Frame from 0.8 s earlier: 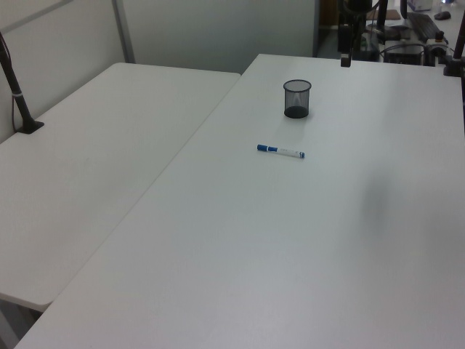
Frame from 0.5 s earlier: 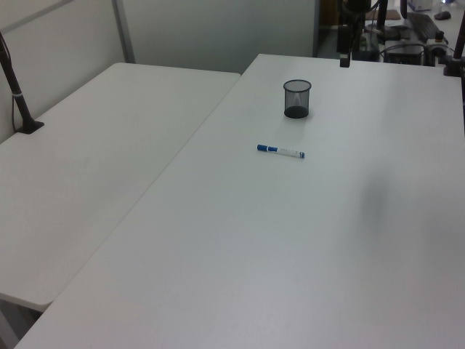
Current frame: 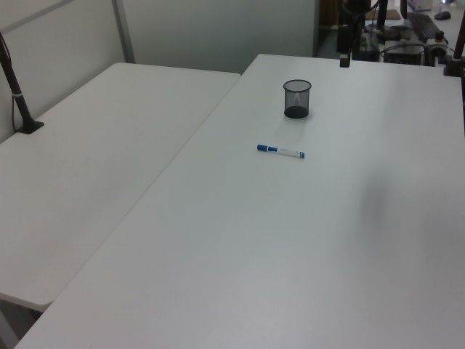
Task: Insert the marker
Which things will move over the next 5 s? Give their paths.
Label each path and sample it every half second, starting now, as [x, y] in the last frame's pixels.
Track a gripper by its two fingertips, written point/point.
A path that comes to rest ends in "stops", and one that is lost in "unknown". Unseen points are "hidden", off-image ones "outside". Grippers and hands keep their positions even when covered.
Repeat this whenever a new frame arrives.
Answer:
blue and white marker: [280, 151] [280, 151] [280, 151] [280, 151] [280, 151] [280, 151] [280, 151] [280, 151] [279, 137] [281, 89] [284, 59]
gripper: [354, 51]/[345, 66] [353, 53]/[343, 68] [324, 73]/[313, 88] [288, 107]/[277, 122] [271, 129]/[260, 141] [266, 141]/[259, 150] [266, 145]/[261, 152] [265, 147]/[263, 151] [262, 134]/[260, 137] [268, 83]/[265, 86] [273, 46]/[269, 48]

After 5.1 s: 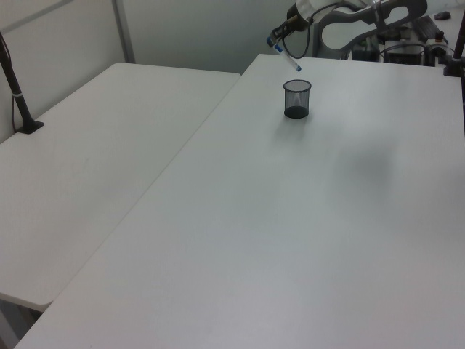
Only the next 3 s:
blue and white marker: [285, 55] [285, 53] [290, 60] [292, 72] [294, 90] stops
gripper: [273, 43]/[270, 45] [275, 36]/[272, 38] [281, 46]/[278, 48] [284, 60]/[280, 63] [290, 56]/[276, 65] [282, 54]/[265, 64] [289, 57]/[273, 71]

